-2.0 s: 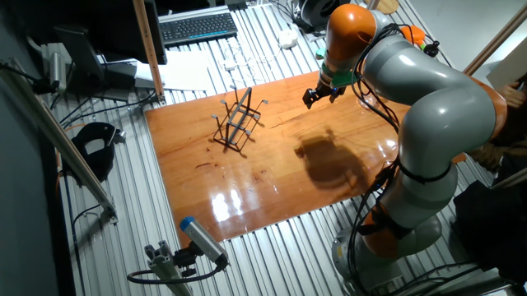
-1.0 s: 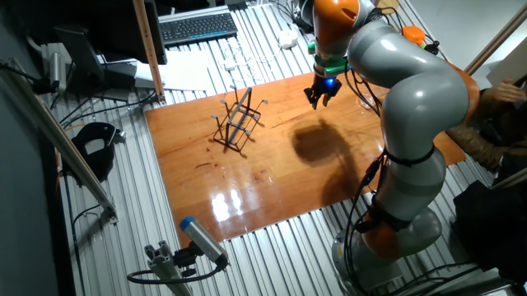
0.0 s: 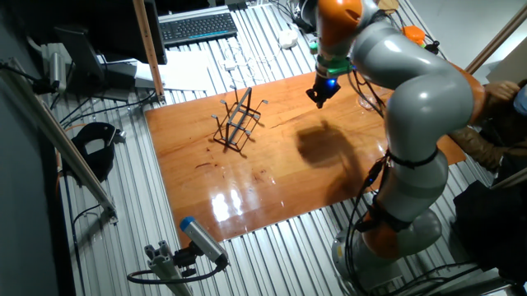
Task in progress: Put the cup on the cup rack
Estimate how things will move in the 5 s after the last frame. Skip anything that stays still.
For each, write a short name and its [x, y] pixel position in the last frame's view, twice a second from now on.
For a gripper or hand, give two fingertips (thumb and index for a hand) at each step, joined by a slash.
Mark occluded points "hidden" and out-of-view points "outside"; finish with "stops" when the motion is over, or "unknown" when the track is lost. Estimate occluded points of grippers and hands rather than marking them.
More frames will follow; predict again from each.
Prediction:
clear glass cup: [368, 98] [368, 98] [368, 98] [368, 98] [368, 98] [366, 105] [369, 126] [368, 127] [376, 146] stops
hand on the left: [504, 87]/[512, 83] [502, 89]/[511, 85] [384, 104]/[379, 98] [380, 103]/[378, 96] [379, 101]/[378, 95] [377, 108]/[377, 101] [384, 128]/[384, 120] [384, 130]/[385, 123] [394, 145]/[395, 138] stops
gripper: [318, 106]/[318, 106] [318, 106]/[318, 106] [318, 106]/[321, 105] [325, 105]/[332, 103] [338, 98]/[344, 95] [348, 95]/[353, 92] [360, 92]/[361, 92] [367, 90]/[367, 90] [367, 90]/[367, 90] [365, 89]/[365, 89] [366, 94]/[366, 94]

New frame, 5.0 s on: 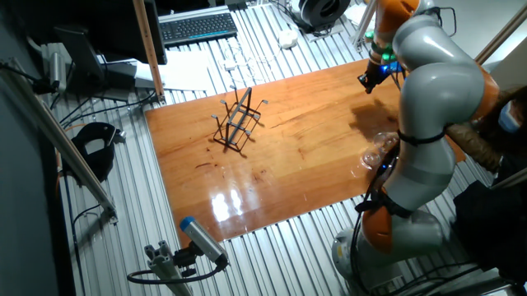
clear glass cup: [378, 149] [380, 145] [373, 140] [366, 106] [371, 93] [368, 93] [360, 112] [362, 126] [381, 143] [382, 121] [379, 96]
hand on the left: [395, 146]/[398, 139] [394, 142]/[395, 135] [385, 134]/[384, 127] [381, 109]/[381, 102] [386, 99]/[387, 92] [381, 98]/[382, 92] [373, 113]/[373, 106] [375, 124]/[375, 118] [392, 129]/[391, 122] [393, 115]/[393, 108] [392, 100]/[393, 94]
gripper: [366, 94]/[366, 94] [368, 107]/[370, 107] [376, 111]/[378, 110] [379, 100]/[381, 100] [382, 87]/[383, 86] [375, 83]/[379, 81] [368, 86]/[370, 85] [361, 98]/[363, 97] [354, 112]/[361, 110] [365, 116]/[371, 115] [372, 104]/[378, 102]

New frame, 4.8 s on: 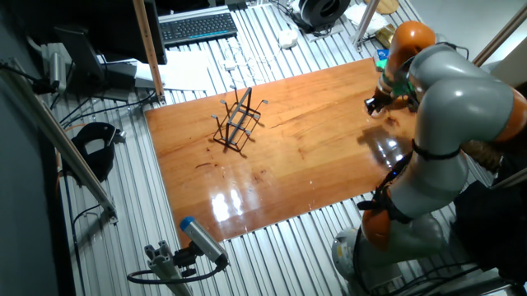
clear glass cup: [381, 105] [377, 83] [375, 75] [381, 89] [393, 120] hidden [395, 140] [385, 118] stops
hand on the left: [392, 105]/[393, 99] [393, 93]/[392, 86] [394, 88]/[393, 81] [394, 88]/[392, 81] [394, 89]/[391, 81] outside outside outside outside [396, 132]/[395, 124] [394, 129]/[395, 121]
gripper: [368, 112]/[374, 110] [375, 98]/[380, 96] [377, 85]/[383, 83] [363, 85]/[370, 84] [355, 95]/[362, 93] [361, 90]/[367, 89] [358, 91]/[367, 90] [357, 98]/[363, 96] [363, 100]/[370, 98] [366, 105]/[373, 104] [366, 104]/[372, 102]

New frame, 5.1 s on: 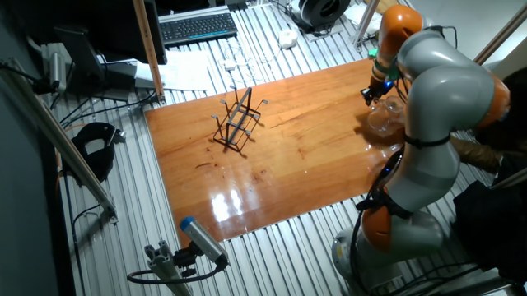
clear glass cup: [385, 116] [385, 113] [381, 115] [370, 113] [359, 114] [353, 114] [354, 114] [351, 113] [341, 108] [329, 104] [326, 103]
hand on the left: [394, 128]/[394, 120] [393, 127]/[394, 119] [391, 127]/[393, 119] [379, 124]/[382, 115] [368, 125]/[373, 115] [445, 134]/[441, 128] [446, 134]/[445, 128] [377, 140]/[374, 132] [371, 134]/[363, 127] [439, 128]/[436, 122] [466, 124]/[463, 118]
hand on the right: outside outside outside outside outside outside outside outside outside [443, 126]/[436, 126] [474, 120]/[465, 123]
gripper: [366, 103]/[372, 101] [367, 103]/[372, 100] [366, 102]/[369, 101] [360, 100]/[363, 98] [349, 100]/[353, 99] [347, 99]/[351, 99] [347, 99]/[351, 99] [347, 99]/[351, 99] [337, 92]/[342, 92] [324, 89]/[328, 90] [320, 86]/[325, 87]

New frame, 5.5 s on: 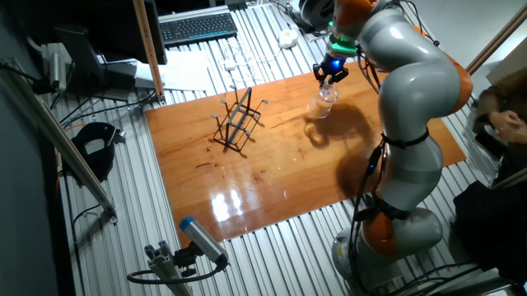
clear glass cup: [323, 101] [317, 99] [303, 99] [299, 99] [302, 99] [298, 97] [284, 96] [277, 96] [272, 97] [271, 100] [271, 101]
hand on the left: [494, 119]/[490, 113] [506, 126]/[515, 123] [489, 135]/[484, 136] [483, 137]/[472, 141] [484, 136]/[473, 139] [484, 135]/[473, 139] [482, 136]/[474, 140] [482, 134]/[474, 137] [486, 119]/[478, 122] [503, 107]/[496, 102] [501, 98]/[492, 90]
hand on the right: [504, 115]/[494, 120] [507, 132]/[499, 136] [504, 142]/[493, 149] [502, 146]/[490, 151] [499, 144]/[486, 146] [497, 142]/[484, 145] [492, 146]/[484, 148] [492, 146]/[484, 148] [499, 137]/[490, 141] [513, 119]/[501, 120] [509, 110]/[500, 110]
gripper: [320, 87]/[325, 87] [315, 84]/[320, 85] [301, 83]/[306, 84] [300, 83]/[304, 84] [300, 84]/[304, 84] [297, 82]/[301, 83] [285, 80]/[289, 81] [277, 80]/[281, 82] [275, 82]/[279, 83] [274, 85]/[278, 87] [274, 86]/[278, 88]

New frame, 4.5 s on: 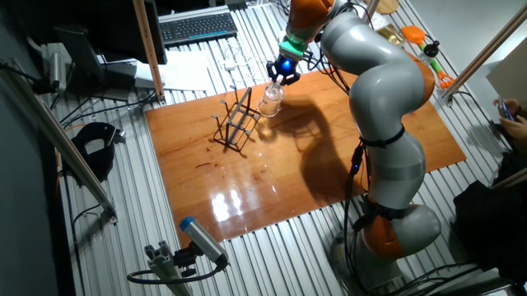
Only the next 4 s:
clear glass cup: [271, 100] [271, 101] [273, 101] [270, 105] [267, 109] [266, 112] stops
hand on the left: [503, 107]/[496, 102] [501, 98]/[492, 90] [485, 100]/[476, 101] [481, 101]/[471, 100] [476, 101]/[466, 99] [475, 101]/[465, 98] [476, 100]/[466, 98] stops
hand on the right: [513, 119]/[501, 120] [509, 110]/[500, 110] [489, 109]/[480, 110] [482, 110]/[474, 112] [475, 110]/[467, 114] [473, 109]/[465, 113] [474, 108]/[466, 110] stops
gripper: [274, 85]/[278, 87] [274, 86]/[278, 88] [274, 87]/[278, 88] [273, 87]/[277, 89] [270, 92]/[274, 94] [269, 95]/[273, 97] [268, 95]/[273, 97] [268, 92]/[275, 95] [278, 83]/[282, 84]

